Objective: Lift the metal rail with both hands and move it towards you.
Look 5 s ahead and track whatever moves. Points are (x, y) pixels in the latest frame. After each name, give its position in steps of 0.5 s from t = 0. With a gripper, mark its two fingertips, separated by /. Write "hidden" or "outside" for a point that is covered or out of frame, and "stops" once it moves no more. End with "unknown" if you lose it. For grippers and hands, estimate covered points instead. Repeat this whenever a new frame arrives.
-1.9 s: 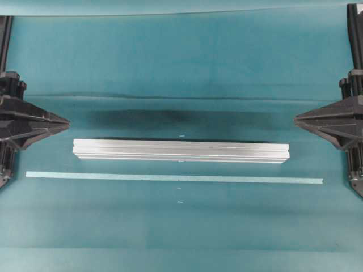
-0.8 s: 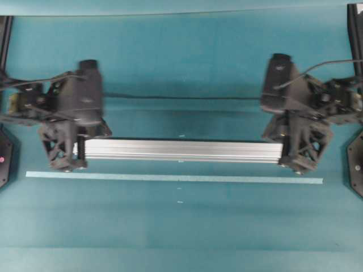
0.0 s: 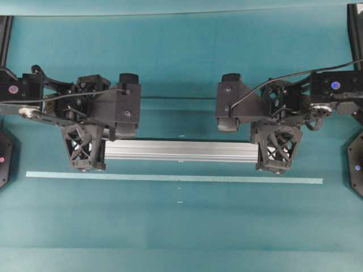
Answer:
silver metal rail: (181, 151) (181, 151) (181, 151) (181, 151) (181, 151) (181, 151) (181, 151) (181, 151) (180, 141) (181, 129) (181, 121)
robot's left gripper: (133, 138)/(133, 139) (130, 122)/(126, 162) (129, 123)/(125, 161) (134, 129)/(131, 165) (137, 135)/(135, 169) (137, 138)/(136, 166) (135, 148)/(135, 159) (135, 148)/(135, 160) (130, 138)/(130, 151) (123, 124)/(123, 139) (111, 113)/(111, 131)
robot's right gripper: (248, 146)/(248, 142) (250, 167)/(247, 130) (249, 167)/(247, 130) (244, 172)/(242, 137) (243, 173)/(241, 139) (242, 172)/(241, 141) (242, 164)/(241, 151) (242, 164)/(242, 151) (249, 154)/(249, 138) (262, 145)/(263, 128) (271, 141)/(273, 122)

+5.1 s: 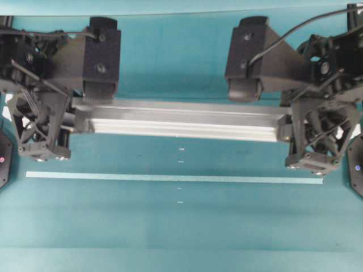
silver metal rail: (181, 120) (182, 117) (183, 117) (184, 130) (184, 144) (181, 153) (180, 159) (180, 162) stops
robot's left gripper: (110, 112)/(109, 130) (114, 109)/(114, 127) (115, 110)/(114, 128) (125, 123)/(125, 140) (125, 139)/(125, 153) (129, 149)/(129, 162) (129, 155)/(129, 167) (132, 158)/(132, 170) (133, 162)/(133, 174) (135, 163)/(135, 175) (137, 163)/(136, 175)
robot's right gripper: (271, 141)/(274, 121) (275, 139)/(278, 118) (276, 139)/(278, 118) (275, 148)/(278, 129) (256, 157)/(258, 140) (246, 165)/(248, 150) (242, 173)/(243, 158) (243, 175)/(244, 161) stops

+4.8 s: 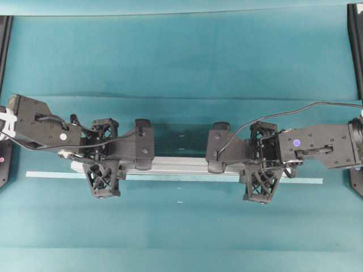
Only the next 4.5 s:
robot's left gripper: (136, 163)/(136, 175) (137, 163)/(136, 175) (138, 159)/(138, 180) (138, 154)/(138, 185) (138, 153)/(138, 186) (136, 142)/(135, 179) (130, 133)/(127, 173) (124, 128)/(120, 169) (104, 113)/(99, 159) (74, 99)/(66, 149)
robot's right gripper: (241, 176)/(242, 163) (240, 176)/(242, 162) (240, 176)/(241, 162) (237, 184)/(243, 151) (236, 183)/(241, 150) (234, 176)/(239, 140) (247, 167)/(251, 129) (262, 162)/(265, 121) (279, 157)/(280, 114) (291, 149)/(288, 103)

